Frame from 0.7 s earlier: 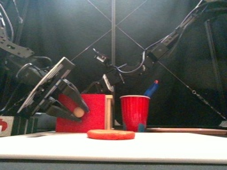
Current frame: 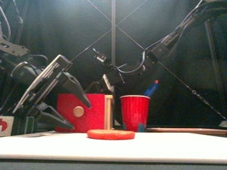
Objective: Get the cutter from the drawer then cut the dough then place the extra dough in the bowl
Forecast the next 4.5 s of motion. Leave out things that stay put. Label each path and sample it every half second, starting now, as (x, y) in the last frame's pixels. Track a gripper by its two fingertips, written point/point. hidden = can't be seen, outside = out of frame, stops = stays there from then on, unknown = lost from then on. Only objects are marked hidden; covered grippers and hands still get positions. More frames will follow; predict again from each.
round metal cutter: hidden hidden hidden hidden hidden hidden hidden hidden (81, 83) (112, 76)
left gripper: (90, 107)/(73, 128) (79, 59)/(74, 83) (71, 23)/(75, 47) (73, 29)/(76, 43) (67, 24)/(70, 37) (66, 25)/(70, 38) (66, 25)/(69, 39) (65, 28)/(69, 40) (66, 29)/(69, 42) (67, 32)/(69, 44)
right gripper: (80, 99)/(82, 100) (80, 98)/(82, 99) (81, 94)/(82, 96) (82, 84)/(84, 86) (84, 89)/(87, 92) (85, 95)/(89, 97) (86, 100)/(91, 102) (88, 102)/(90, 103) (86, 74)/(88, 75) (114, 62)/(116, 63)

